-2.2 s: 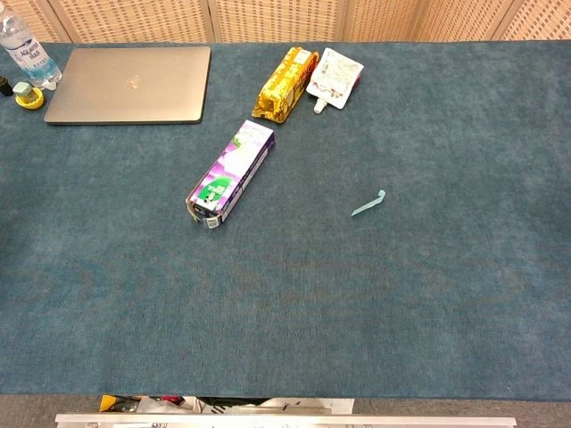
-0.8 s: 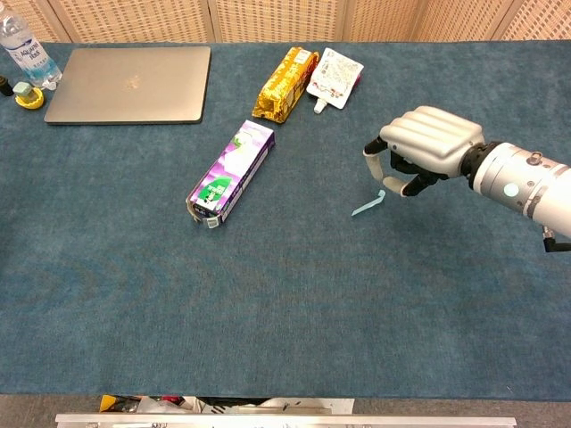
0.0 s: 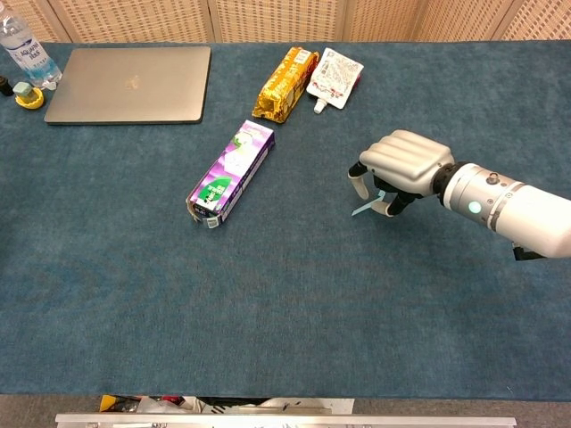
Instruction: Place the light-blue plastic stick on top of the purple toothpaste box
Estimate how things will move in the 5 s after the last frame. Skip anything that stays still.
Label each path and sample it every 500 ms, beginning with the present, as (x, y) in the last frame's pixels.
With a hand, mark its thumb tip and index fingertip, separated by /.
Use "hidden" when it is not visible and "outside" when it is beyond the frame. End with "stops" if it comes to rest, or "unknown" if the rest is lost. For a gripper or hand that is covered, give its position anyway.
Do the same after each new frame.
light-blue plastic stick: (369, 203) (369, 203) (369, 203) (368, 203) (366, 203) (354, 191) (319, 156) (273, 140) (246, 139) (236, 133) (236, 133)
five-fingered robot hand: (373, 205)/(366, 197) (367, 208)/(361, 202) (365, 208)/(359, 202) (362, 209)/(357, 203) (359, 207)/(356, 203) (348, 194)/(346, 191) (315, 158)/(312, 153) (268, 142)/(265, 137) (241, 138)/(239, 133) (229, 129)/(228, 125) (229, 130)/(228, 125)

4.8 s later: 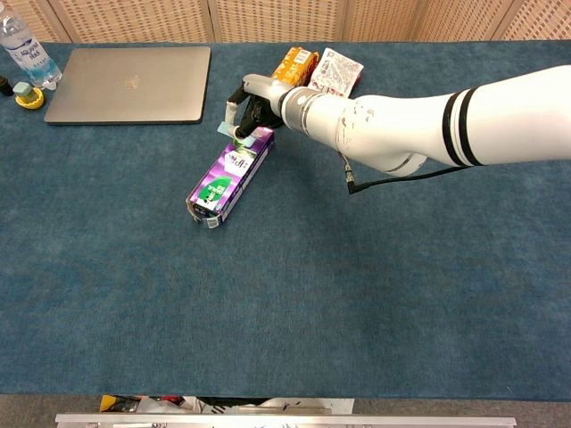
light-blue plastic stick: (236, 134) (235, 133) (238, 136) (240, 141) (242, 146) (241, 146) (241, 146) (241, 146) (241, 146) (242, 144) (244, 142)
five-fingered robot hand: (229, 129)/(228, 125) (228, 130)/(226, 126) (232, 137)/(228, 134) (234, 144)/(229, 141) (239, 142)/(231, 140) (249, 101)/(235, 122) (262, 103)/(249, 128) (262, 107)/(251, 133) (263, 110)/(253, 135) stops

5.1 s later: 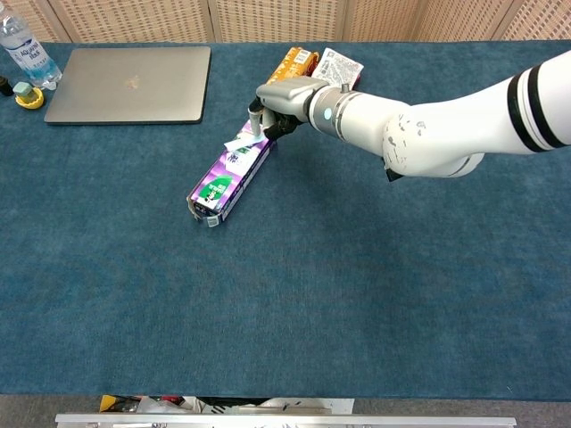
robot's right hand: (280, 111) (282, 112) (285, 113) (285, 110) (292, 115) (291, 109) (286, 109) (284, 114) (279, 115) stops

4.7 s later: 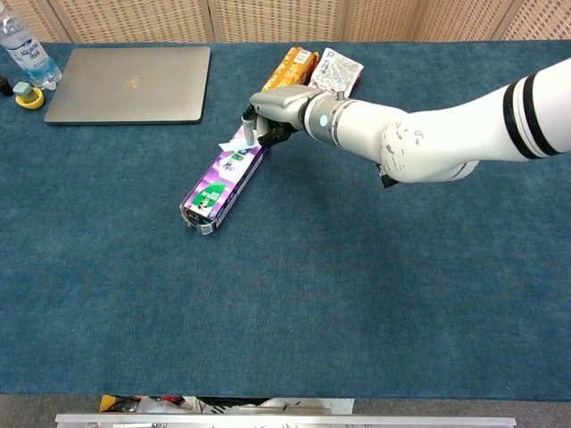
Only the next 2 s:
five-fingered robot hand: (261, 119)/(251, 144) (266, 117)/(254, 142) (266, 117)/(254, 141) (300, 83)/(281, 109) (432, 64)/(407, 56)

